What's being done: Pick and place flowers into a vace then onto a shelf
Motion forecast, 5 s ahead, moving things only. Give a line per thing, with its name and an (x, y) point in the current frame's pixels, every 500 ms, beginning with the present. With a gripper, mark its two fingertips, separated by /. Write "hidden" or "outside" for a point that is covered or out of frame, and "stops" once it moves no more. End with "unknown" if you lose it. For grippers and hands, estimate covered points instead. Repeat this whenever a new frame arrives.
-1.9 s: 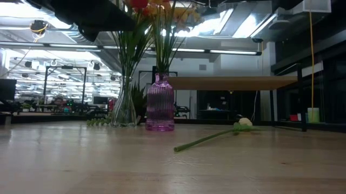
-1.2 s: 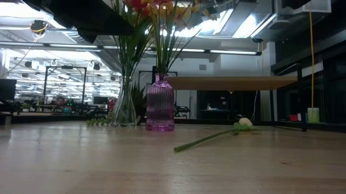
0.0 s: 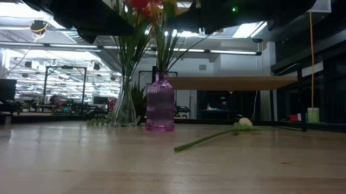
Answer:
flower stem with broad green leaves: (167, 20) (165, 30) (165, 35) (166, 39) stops
robot's left gripper: (132, 33)/(132, 33) (132, 33)/(132, 33) (132, 33)/(132, 33) (132, 33)/(132, 33) (131, 32)/(131, 32) (131, 32)/(131, 32) (130, 31)/(130, 31) (130, 31)/(130, 31) (129, 31)/(129, 31) (121, 32)/(121, 32) (101, 21)/(101, 21)
robot's right gripper: (164, 23)/(164, 23) (162, 35)/(162, 35) (161, 40)/(161, 40) (164, 42)/(165, 43) (172, 29)/(173, 31) (186, 7)/(185, 11) outside/(211, 3) (236, 20)/(236, 21) (236, 51)/(236, 51) (246, 67)/(246, 67) (240, 59)/(240, 59)

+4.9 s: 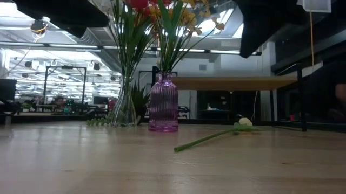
peach tulip with green stem: (222, 133) (222, 133) (222, 133) (222, 133) (222, 133) (221, 133) (219, 133) (235, 132) (252, 131) (259, 116) (239, 55)
robot's left gripper: (108, 24)/(107, 23) outside outside outside outside outside outside outside outside outside outside
robot's right gripper: (243, 59)/(243, 59) (241, 76)/(241, 76) (223, 79)/(223, 79) (212, 81)/(218, 83) (217, 107)/(232, 110) (222, 129)/(237, 131) (217, 134)/(232, 137) (245, 138)/(250, 137) (251, 138)/(254, 137) (282, 129)/(283, 129) (252, 62)/(252, 62)

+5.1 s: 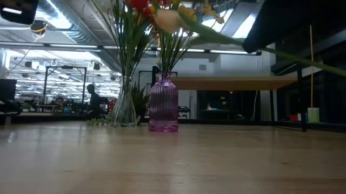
peach tulip with green stem: (234, 41) hidden (281, 8) (268, 18) hidden hidden hidden hidden (169, 3) (167, 9) (166, 15)
robot's left gripper: outside (34, 31)/(34, 31) (19, 25)/(19, 25) (46, 13)/(45, 13) (83, 36)/(83, 36) (103, 41)/(102, 41) (108, 38)/(108, 38) stops
robot's right gripper: (246, 54)/(246, 54) (270, 2)/(270, 2) outside (251, 8)/(251, 8) outside outside outside outside outside outside (157, 8)/(157, 8)

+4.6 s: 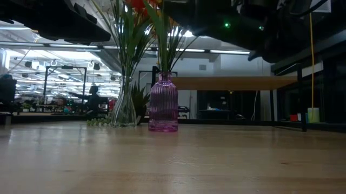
purple ribbed glass vase: (164, 104) (165, 104) (166, 104) (167, 104) (170, 105) (182, 105) (185, 106) (188, 106) stops
peach tulip with green stem: (167, 11) (166, 16) (166, 22) (167, 25) (173, 27) (183, 30) (185, 33) (187, 36) (187, 37) stops
flower stem with broad green leaves: (162, 39) (162, 39) (163, 39) (164, 40) (168, 40) (177, 41) (178, 41) (181, 42) stops
yellow blossom spray: (174, 38) (174, 38) (174, 38) (175, 38) (178, 37) (187, 35) (189, 36) (191, 38) (192, 36) stops
robot's right gripper: (160, 2)/(160, 2) (158, 10)/(158, 10) (158, 18)/(159, 18) (161, 16)/(162, 15) (167, 24)/(168, 24) (176, 29)/(177, 28) (178, 37)/(178, 37) (177, 37)/(179, 37) (180, 30)/(188, 29) (182, 25)/(190, 24) (185, 5)/(194, 4)

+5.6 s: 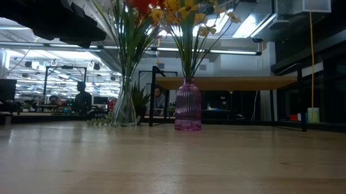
robot's right gripper: outside outside outside outside outside outside (180, 30)/(180, 30) (214, 40)/(215, 40) (216, 57)/(217, 60) (205, 65)/(210, 70) (194, 70)/(202, 76)

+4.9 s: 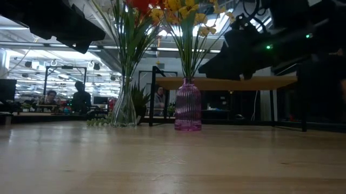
purple ribbed glass vase: (188, 106) (188, 106) (188, 106) (189, 106) (189, 106) (189, 106) (189, 106) (188, 105) (197, 99) (212, 88) (222, 81)
peach tulip with green stem: (188, 39) (188, 39) (188, 39) (189, 39) (189, 39) (190, 39) (191, 39) (190, 38) (198, 31) (209, 22) (216, 16)
flower stem with broad green leaves: (182, 42) (182, 42) (182, 42) (183, 42) (183, 42) (183, 42) (184, 42) (184, 42) (191, 35) (201, 26) (208, 20)
yellow blossom spray: (194, 36) (194, 36) (194, 36) (194, 36) (194, 36) (194, 36) (195, 36) (195, 36) (202, 28) (210, 19) (215, 14)
robot's left gripper: (104, 37)/(103, 36) (106, 38)/(106, 37) (106, 38)/(106, 38) (106, 38)/(106, 38) (106, 38)/(106, 37) (106, 38)/(106, 38) (107, 38)/(107, 38) (107, 38)/(107, 38) (107, 38)/(107, 38) (108, 36)/(107, 36) (111, 4)/(110, 4)
robot's right gripper: (197, 70)/(205, 75) (183, 71)/(192, 74) (182, 76)/(192, 79) (181, 78)/(192, 82) (181, 79)/(191, 83) (179, 83)/(190, 87) (180, 83)/(186, 85) (180, 81)/(184, 83) (188, 74)/(191, 75) (203, 53)/(206, 55) (214, 61)/(217, 63)

